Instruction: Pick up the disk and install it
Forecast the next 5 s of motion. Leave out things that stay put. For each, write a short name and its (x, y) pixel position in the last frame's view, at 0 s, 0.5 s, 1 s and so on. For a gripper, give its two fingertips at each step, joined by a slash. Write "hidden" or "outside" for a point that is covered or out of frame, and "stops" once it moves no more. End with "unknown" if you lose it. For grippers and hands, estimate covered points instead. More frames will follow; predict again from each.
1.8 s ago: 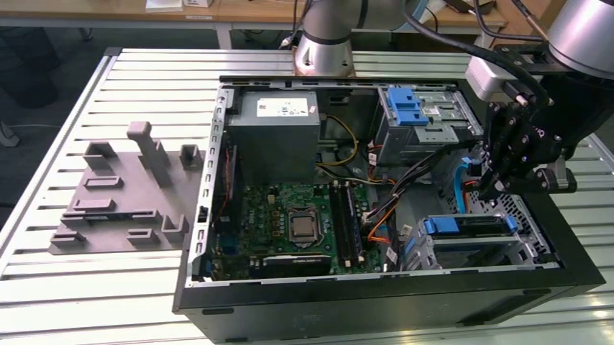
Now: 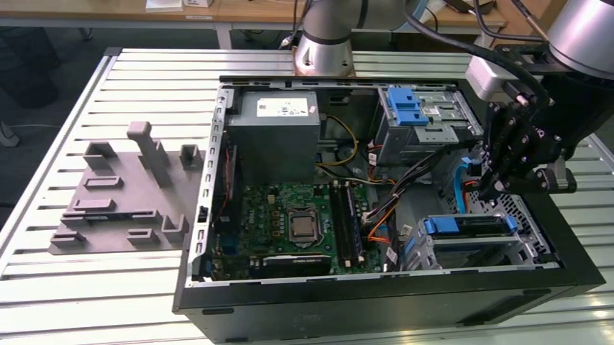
gripper: (487, 189)/(489, 193) (487, 190)/(489, 194) (487, 193)/(489, 197) (487, 197)/(490, 201) (487, 198)/(490, 202) (487, 198)/(490, 202) (488, 198)/(490, 203) (489, 202)/(491, 206) (489, 205)/(491, 209) stops

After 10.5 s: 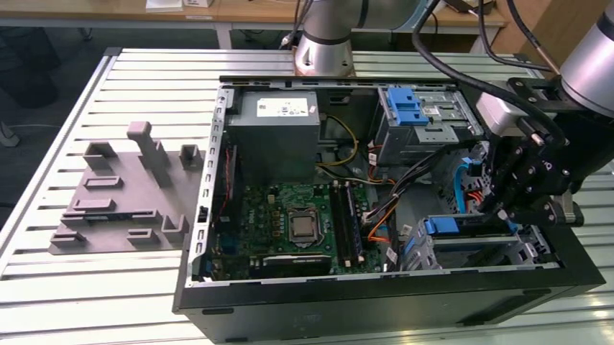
gripper: (488, 212)/(491, 220) (492, 206)/(497, 216) (495, 208)/(496, 212) (495, 209)/(496, 210) (496, 209)/(496, 210) (496, 209)/(496, 210) (494, 209)/(495, 210) (488, 210)/(488, 210) (485, 210)/(485, 210) (489, 205)/(489, 206) (495, 198)/(495, 198)

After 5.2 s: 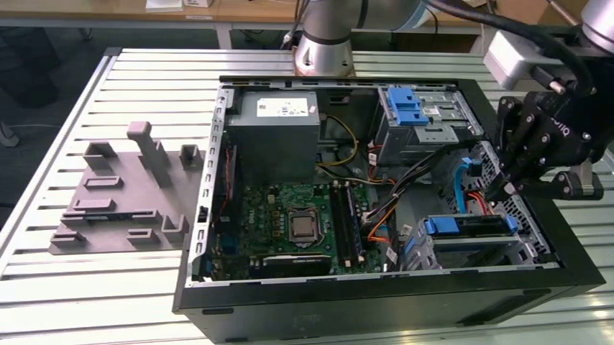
gripper: (496, 195)/(496, 196) (498, 190)/(498, 190) (496, 185)/(496, 186) (492, 179)/(493, 180) (487, 172)/(487, 172) (482, 165)/(482, 166) (482, 163)/(482, 164) (481, 162)/(481, 163) (479, 159)/(483, 166) (477, 157)/(482, 166) (474, 154)/(482, 168)

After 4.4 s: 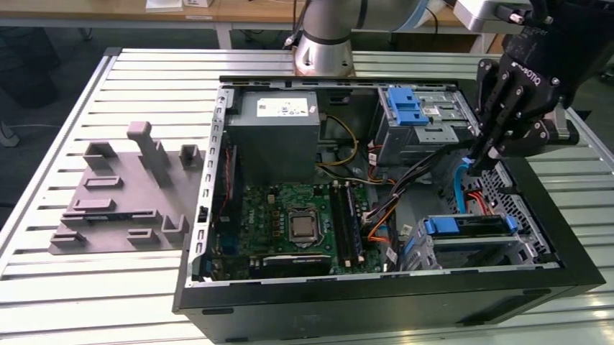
gripper: (477, 158)/(482, 167) (474, 154)/(482, 168) (472, 155)/(480, 168) (471, 157)/(479, 170) (470, 161)/(478, 174) (471, 166)/(477, 175) (472, 170)/(475, 174) (472, 170)/(475, 174) (472, 170)/(476, 177) (471, 171)/(477, 179) (472, 175)/(475, 179)

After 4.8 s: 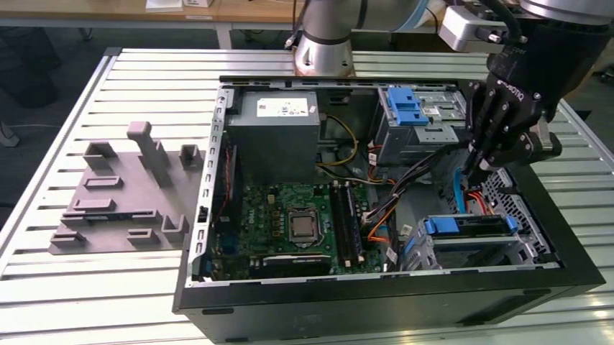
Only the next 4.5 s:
gripper: (472, 174)/(475, 179) (471, 175)/(473, 178) (470, 177)/(472, 181) (471, 182)/(474, 185) (472, 182)/(474, 186) (474, 189)/(476, 193) (475, 197)/(478, 201) (475, 200)/(477, 204) stops

